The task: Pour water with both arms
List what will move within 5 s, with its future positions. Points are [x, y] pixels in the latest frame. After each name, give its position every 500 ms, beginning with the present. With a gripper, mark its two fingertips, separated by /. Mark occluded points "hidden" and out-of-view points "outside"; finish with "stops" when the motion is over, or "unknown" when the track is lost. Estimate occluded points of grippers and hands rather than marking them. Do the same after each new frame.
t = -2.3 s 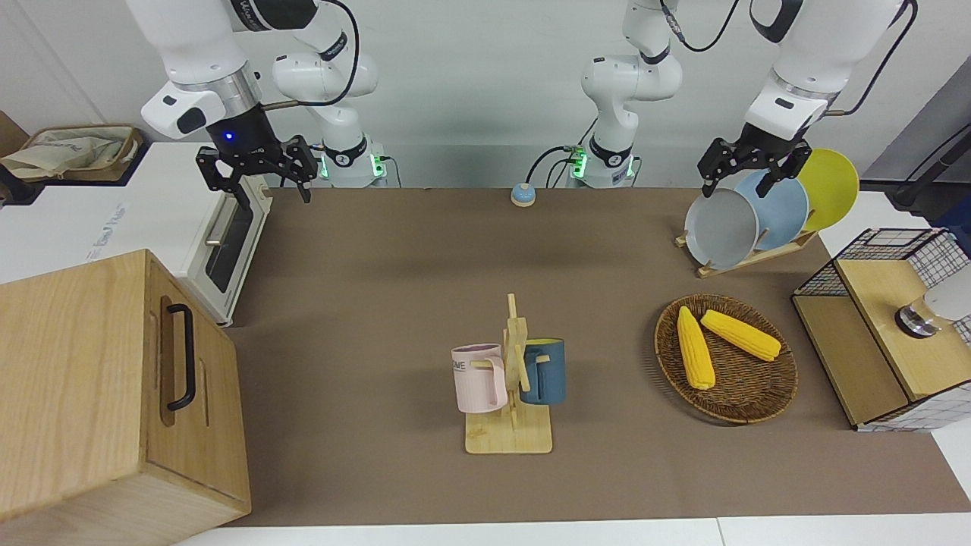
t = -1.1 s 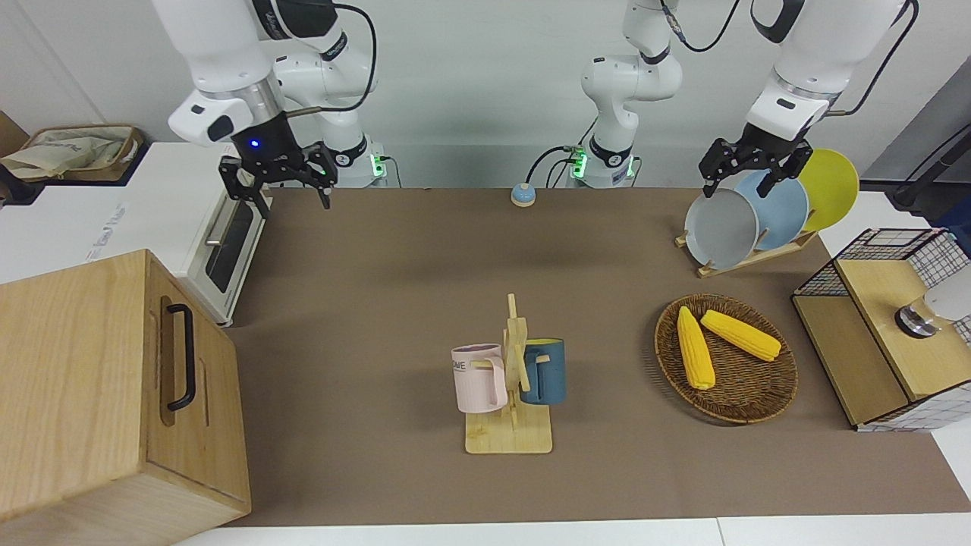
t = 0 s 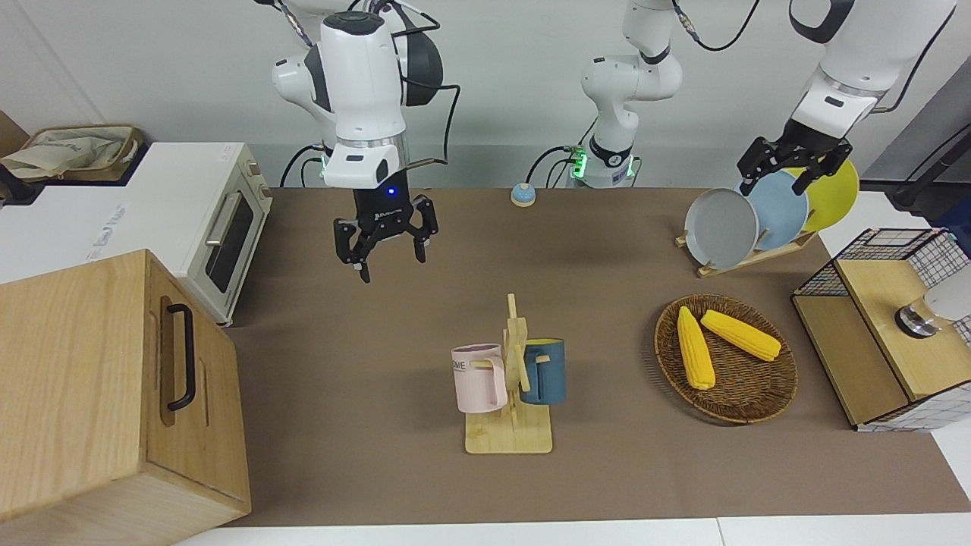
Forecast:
left gripper: [366, 282]/[422, 262] [395, 309]/[439, 284] [422, 336]/[455, 306] [433, 361]/[464, 329] [448, 369]/[470, 344] [460, 369]/[467, 357] [460, 370]/[466, 361] [458, 369]/[464, 359] [457, 369]/[463, 359] [457, 368]/[463, 359] [449, 368]/[455, 359]
right gripper: [745, 194]/[797, 194] [782, 196]/[835, 196] [818, 198]/[871, 198] [843, 202]/[899, 204] [874, 207]/[929, 211] [909, 216]/[958, 223] [933, 255]/[968, 246] [927, 293]/[961, 274] [928, 301]/[953, 283] [929, 308]/[947, 292] [935, 307]/[952, 292]

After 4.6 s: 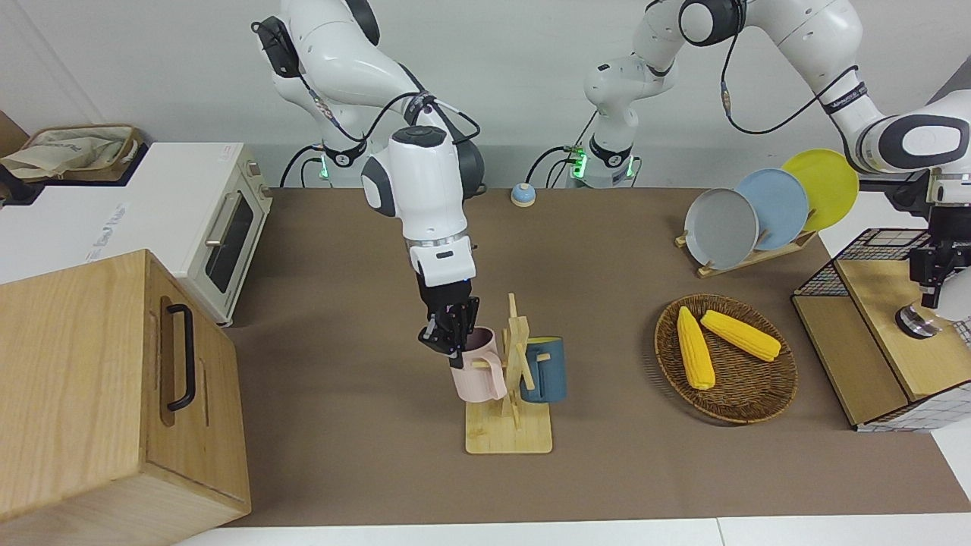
pink mug: [478, 365] [468, 366] [456, 368] [435, 369] [401, 359] [373, 318] [361, 270] [410, 232] [468, 205] [505, 198] [551, 201]
white cup with metal base: [947, 302] [952, 300] [958, 297] [964, 289] [961, 273] [946, 257] [927, 238] [881, 233] [831, 224] [774, 220] [735, 222]
left gripper: [457, 367]/[463, 358] [447, 368]/[453, 359] [435, 369]/[441, 359] [414, 369]/[420, 360] [376, 359]/[382, 350] [347, 319]/[354, 311] [332, 270]/[341, 264] [380, 230]/[389, 225] [442, 201]/[451, 196] [478, 195]/[487, 190] [528, 198]/[536, 193]
right gripper: [930, 308]/[947, 293] [937, 307]/[953, 292] [946, 304]/[961, 289] [957, 295]/[969, 280] [956, 277]/[965, 263] [932, 262]/[948, 249] [901, 249]/[922, 235] [847, 249]/[869, 233] [796, 241]/[820, 227] [742, 235]/[765, 222] [706, 237]/[731, 223]

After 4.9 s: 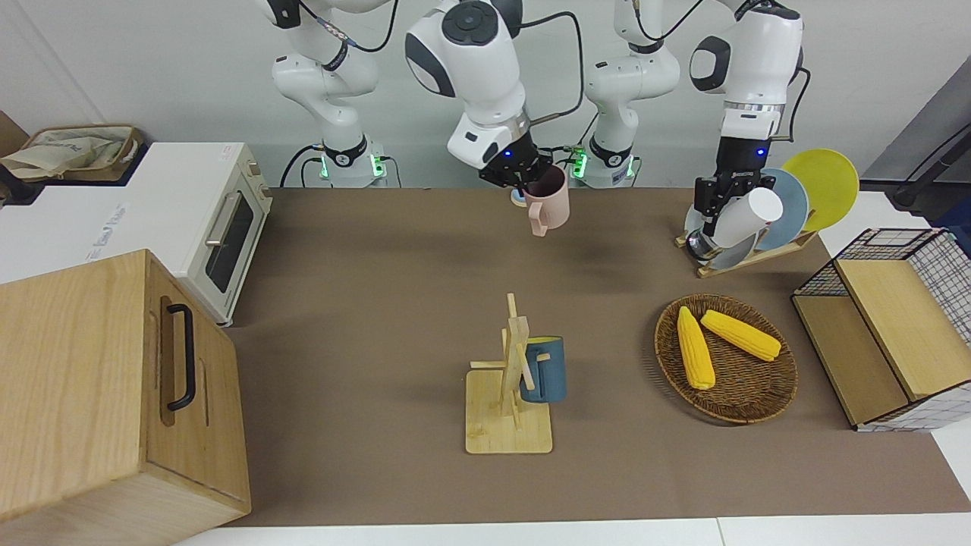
pink mug: [548, 199] [575, 213] [594, 229] [594, 246] [590, 258] [587, 266] stops
white cup with metal base: [736, 221] [730, 224] [722, 228] [716, 232] [715, 234] [714, 236] [713, 237] [710, 237] [695, 231] [669, 219] [645, 207]
left gripper: [523, 196]/[532, 191] [554, 210]/[562, 205] [575, 226]/[582, 222] [577, 243]/[584, 239] [573, 254]/[581, 250] [569, 261]/[578, 256] [559, 263]/[584, 257] [543, 254]/[585, 250] [503, 253]/[550, 246] [421, 270]/[469, 255] [340, 264]/[393, 249]
right gripper: [707, 237]/[731, 223] [701, 238]/[727, 226] [693, 241]/[720, 229] [687, 244]/[715, 234] [687, 248]/[714, 236] [686, 249]/[713, 239] [686, 250]/[713, 240] [683, 250]/[710, 240] [668, 244]/[696, 235] [644, 232]/[673, 225] [622, 220]/[650, 215]

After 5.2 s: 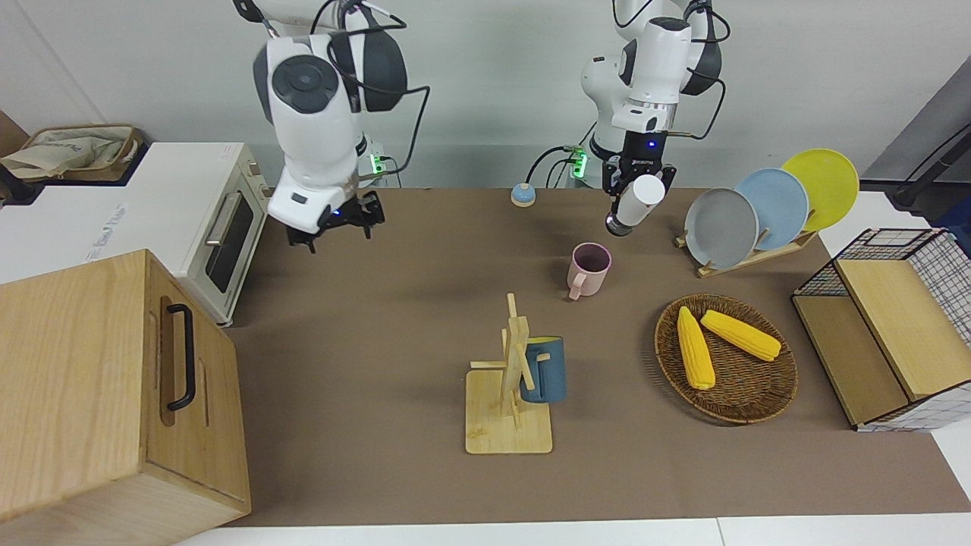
white cup with metal base: [636, 203] [621, 199] [610, 199] [603, 204] [599, 210] [599, 214] [599, 221] stops
left gripper: [313, 252]/[369, 238] [235, 196]/[296, 190] [205, 176]/[267, 171] [201, 183]/[265, 179] [215, 188]/[280, 182] [251, 188]/[317, 178] stops
right gripper: [614, 215]/[642, 211] [602, 209]/[629, 206] [590, 206]/[619, 205] [584, 209]/[615, 209] [581, 211]/[613, 211] stops

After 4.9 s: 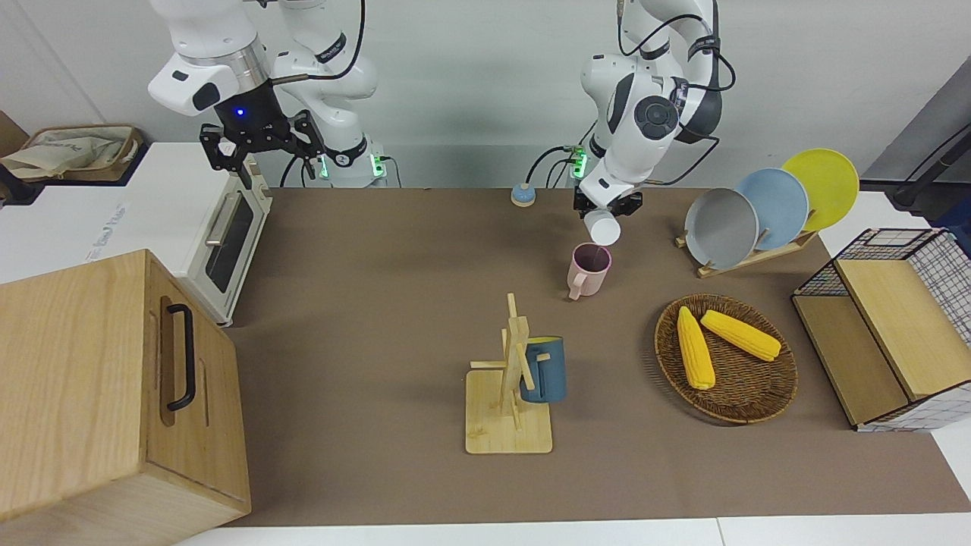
white cup with metal base: [601, 224] [601, 224] [601, 224] [601, 224] [602, 221] [601, 220] [620, 222] [661, 225] [730, 230] [859, 237] [939, 246]
right gripper: [583, 217]/[616, 215] [583, 217]/[616, 215] [583, 217]/[616, 215] [583, 217]/[616, 215] [583, 217]/[617, 215] [581, 219]/[617, 219] [598, 224]/[633, 222] [636, 232]/[667, 226] [698, 243]/[726, 230] [818, 257]/[843, 238] [911, 261]/[933, 244]

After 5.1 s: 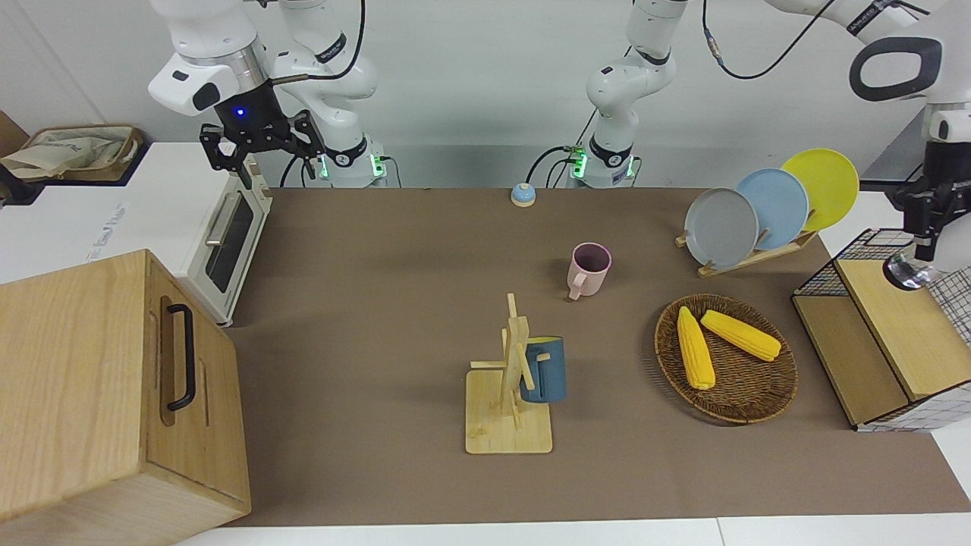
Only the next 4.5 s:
white cup with metal base: [948, 247] [964, 271] [961, 295] [953, 302] [949, 303] stops
right gripper: [922, 261]/[944, 244] [958, 275]/[968, 260] [950, 302]/[965, 286] [938, 311]/[956, 294] [940, 307]/[963, 289] [942, 304]/[969, 284] [918, 280]/[953, 266] [891, 255]/[934, 247] [865, 231]/[916, 228] [791, 216]/[841, 216]

